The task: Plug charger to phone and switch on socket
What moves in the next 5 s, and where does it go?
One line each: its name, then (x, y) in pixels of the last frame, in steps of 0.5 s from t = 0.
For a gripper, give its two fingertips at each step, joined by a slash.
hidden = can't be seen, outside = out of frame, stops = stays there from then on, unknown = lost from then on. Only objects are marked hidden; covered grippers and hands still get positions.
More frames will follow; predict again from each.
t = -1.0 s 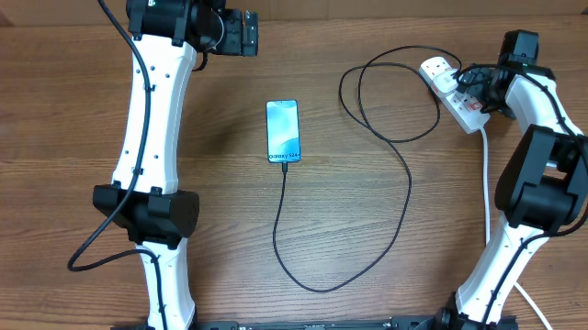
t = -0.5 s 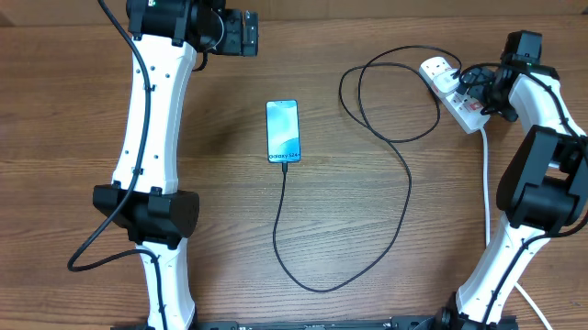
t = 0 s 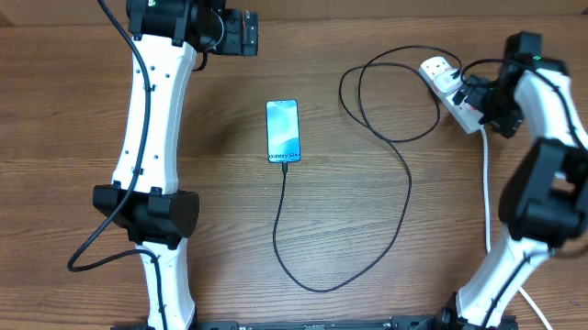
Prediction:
robot's left gripper: (202, 40)/(252, 39) (202, 40)/(252, 39) (202, 40)/(252, 39) (202, 40)/(252, 39) (202, 40)/(251, 39) (202, 40)/(252, 39) (202, 40)/(252, 39) (202, 40)/(252, 39) (202, 40)/(252, 39) (202, 40)/(252, 39) (198, 61)/(247, 61)
robot's right gripper: (460, 103)/(495, 128) (450, 106)/(499, 135) (424, 202)/(478, 222) (435, 210)/(490, 229) (451, 205)/(499, 222) (437, 193)/(482, 198) (430, 179)/(473, 179) (415, 186)/(461, 182) stops

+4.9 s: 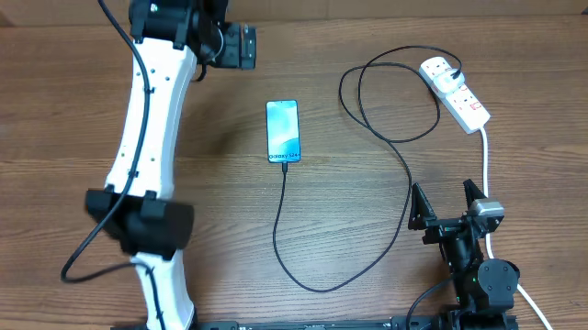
robot's left gripper: (200, 53)/(249, 53) (168, 125)/(221, 125) (159, 156)/(212, 155) (148, 195)/(198, 190) (157, 190)/(208, 194) (157, 189)/(209, 193) (162, 192)/(212, 195) stops

